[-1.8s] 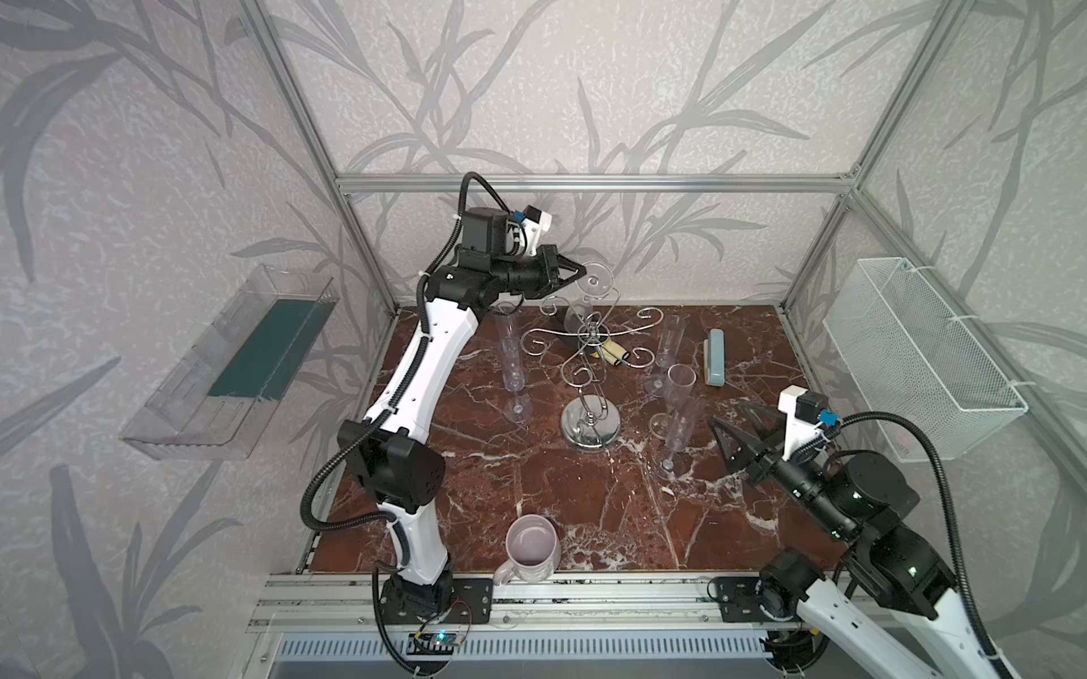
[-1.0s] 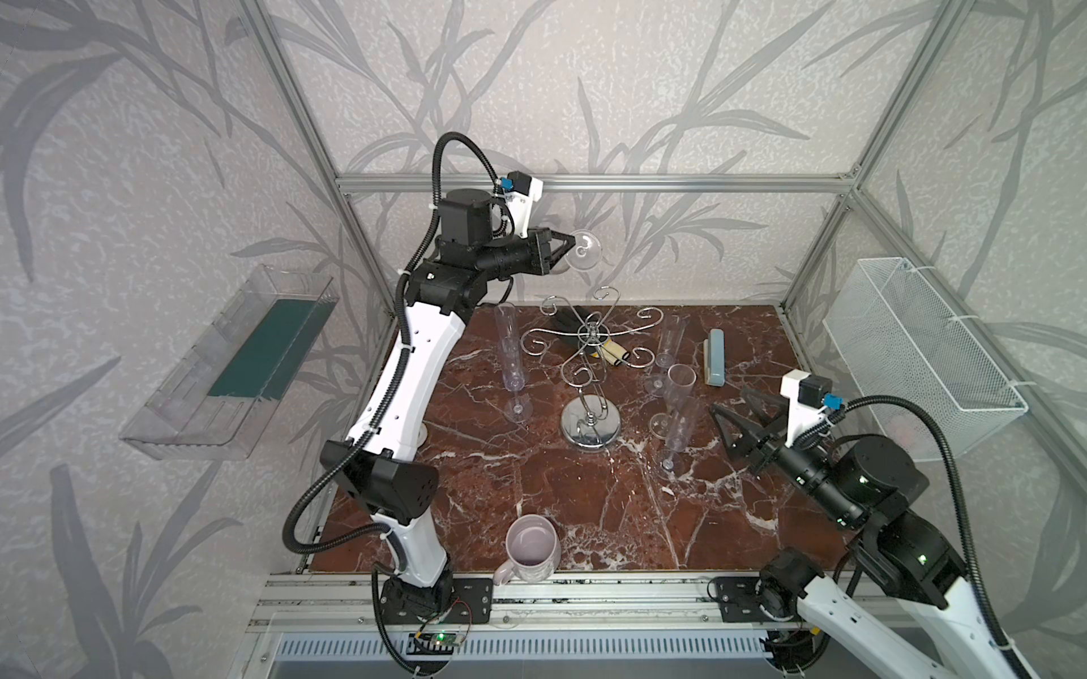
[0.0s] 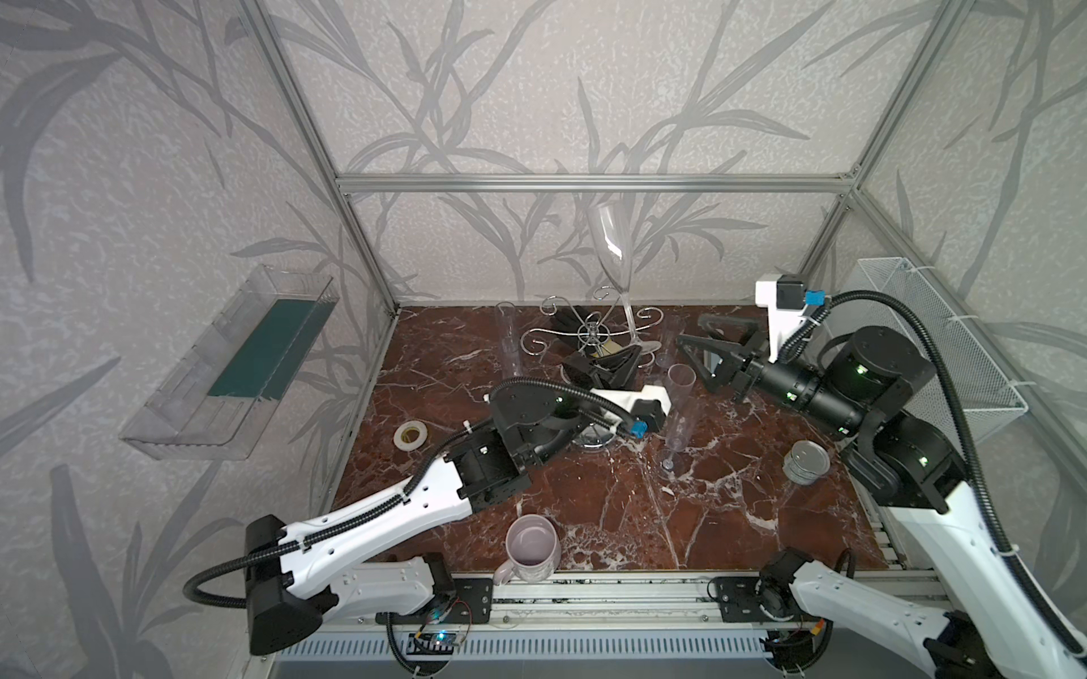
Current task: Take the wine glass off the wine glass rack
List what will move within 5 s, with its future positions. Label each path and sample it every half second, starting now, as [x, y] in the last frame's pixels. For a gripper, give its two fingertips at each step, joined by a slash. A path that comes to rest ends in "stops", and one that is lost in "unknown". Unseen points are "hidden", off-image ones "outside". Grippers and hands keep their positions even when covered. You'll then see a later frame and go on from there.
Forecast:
clear wine glass: [618, 270] [657, 287] [666, 289] [669, 290] [674, 324] [652, 351] [629, 371] [619, 383] [596, 397] [553, 415] [510, 429]
robot's left gripper: [640, 348]/[640, 349] [663, 376]/[663, 376] [667, 380]/[667, 380] [654, 366]/[664, 391] [577, 305]/[612, 348] [630, 333]/[649, 369] [632, 333]/[649, 366] [634, 336]/[647, 360] [611, 351]/[626, 374] [546, 380]/[566, 399] [507, 396]/[532, 406]
robot's right gripper: [677, 338]/[696, 318] [653, 348]/[667, 332] [651, 342]/[651, 341] [653, 342]/[655, 340] [667, 368]/[669, 366] [642, 400]/[643, 397] [623, 419]/[623, 416] [620, 423]/[621, 420] [630, 430]/[643, 392] [653, 420]/[672, 382] [673, 416]/[695, 380]

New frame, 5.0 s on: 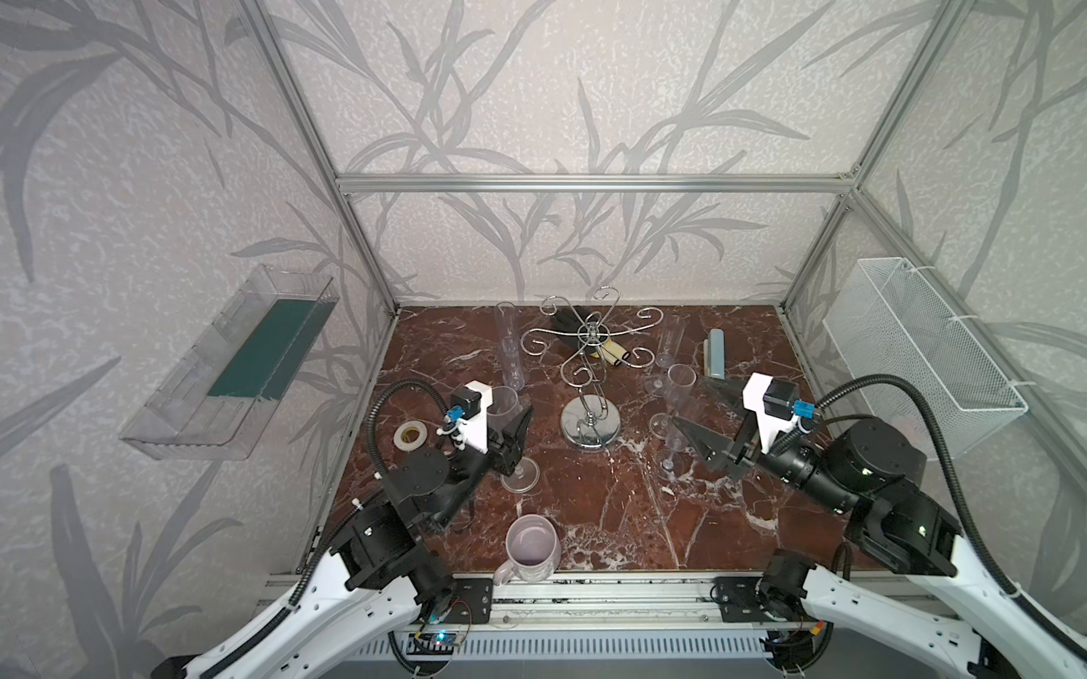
robot's left gripper: [507, 396]/[532, 406] [508, 400]/[533, 406] [507, 392]/[531, 395] [510, 388]/[533, 390] [513, 383]/[535, 386] [513, 382]/[536, 385] [507, 382]/[537, 387] [499, 382]/[542, 391] [494, 379]/[539, 397] [464, 331]/[520, 354] [376, 345]/[435, 341]
robot's right gripper: [673, 416]/[695, 380] [689, 415]/[715, 383] [702, 415]/[730, 384] [706, 415]/[733, 386] [710, 415]/[738, 386] [713, 417]/[742, 388] [718, 419]/[747, 390] [720, 419]/[749, 391] [703, 405]/[733, 373] [674, 350]/[710, 320] [767, 342]/[808, 340]

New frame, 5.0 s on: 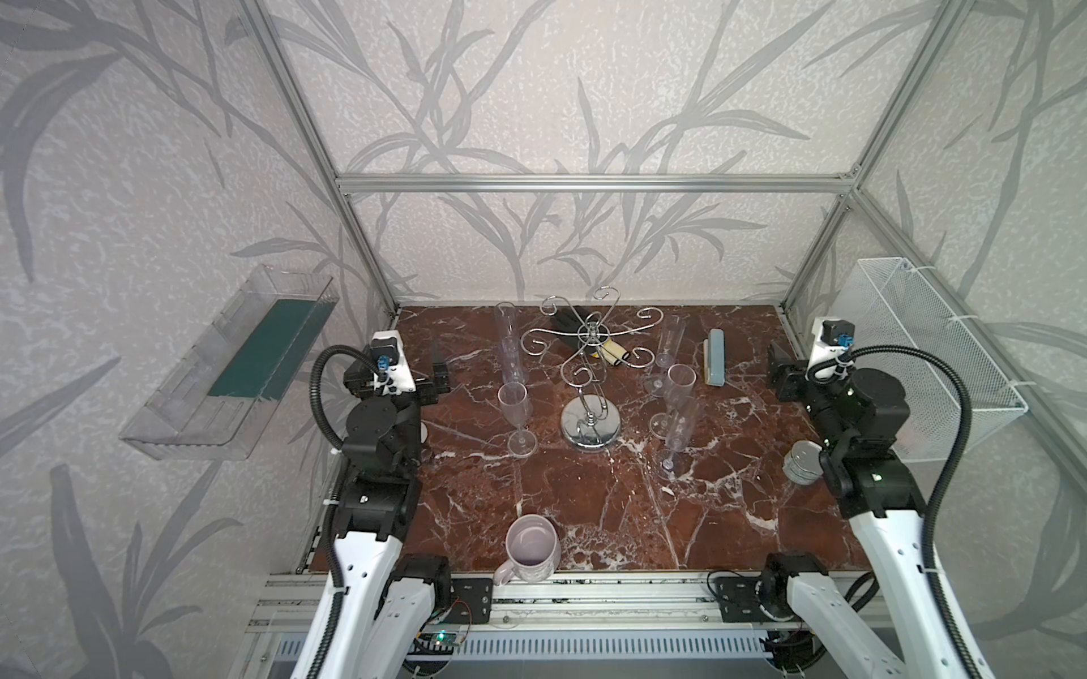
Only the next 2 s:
robot's left gripper: [376, 345]/[435, 341] [410, 407]/[455, 399] [428, 408]/[468, 402] [429, 393]/[469, 387] [429, 393]/[469, 387]
robot's right gripper: [767, 342]/[808, 340] [725, 409]/[754, 411] [703, 401]/[742, 399] stops

